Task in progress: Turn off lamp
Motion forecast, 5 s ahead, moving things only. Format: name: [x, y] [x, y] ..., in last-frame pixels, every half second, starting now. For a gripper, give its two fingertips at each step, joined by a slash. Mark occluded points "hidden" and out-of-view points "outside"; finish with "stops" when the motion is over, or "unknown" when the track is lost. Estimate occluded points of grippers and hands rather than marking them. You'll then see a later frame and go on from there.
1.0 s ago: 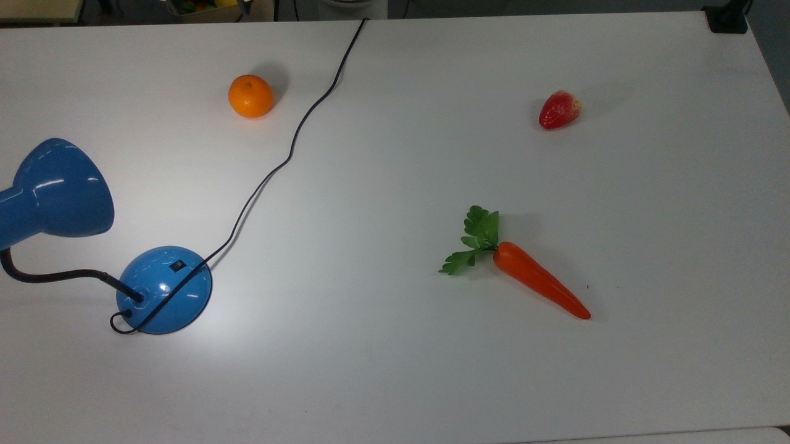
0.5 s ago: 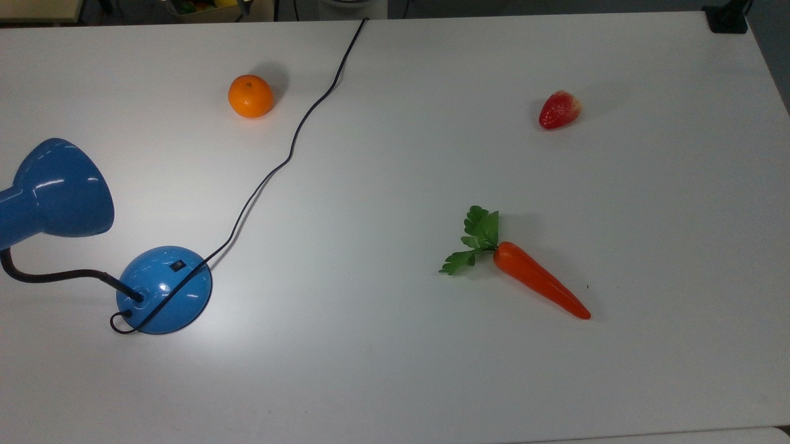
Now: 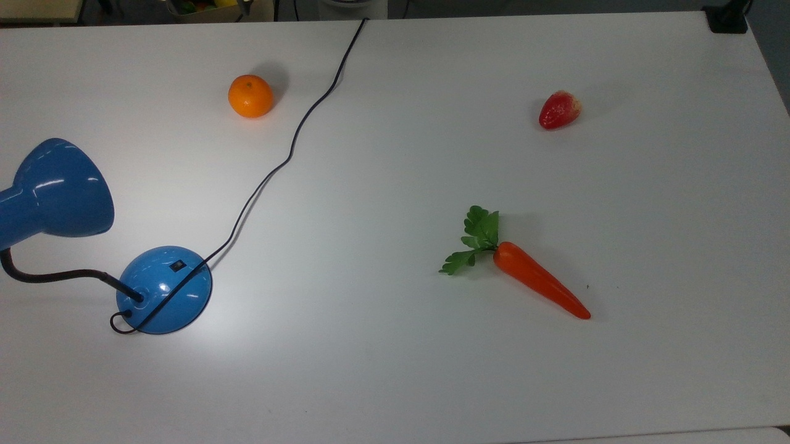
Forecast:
gripper: [182, 10]/[245, 11] [193, 14]/[234, 15] [195, 15]/[206, 16] [163, 30]/[171, 31] [151, 53]/[159, 55] [143, 77]/[150, 78] [132, 122]/[136, 123] [144, 158]/[145, 158] [155, 201]/[155, 201] [153, 210]/[153, 210] [162, 230]/[162, 230]

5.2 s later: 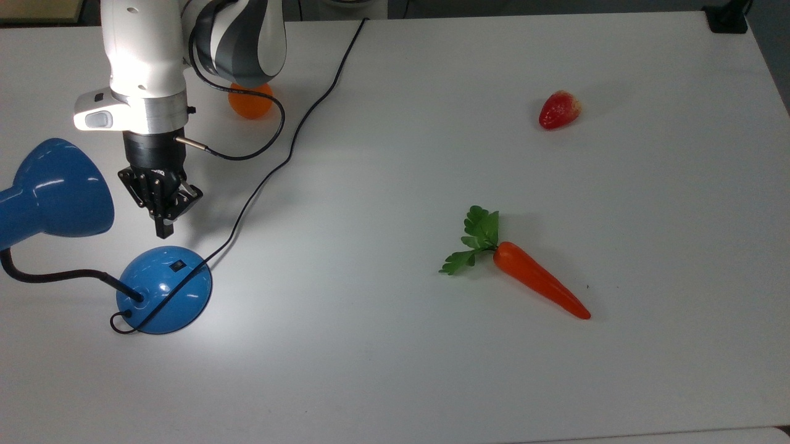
gripper: [165, 234]/[166, 235] [181, 250]/[181, 250] [182, 257]/[183, 257] [179, 264]/[180, 264] [178, 264]/[179, 264] [179, 264]/[180, 265] [179, 264]/[179, 264] [176, 262]/[177, 262] [189, 223]/[190, 223] [217, 149]/[219, 149] [203, 71]/[243, 75]

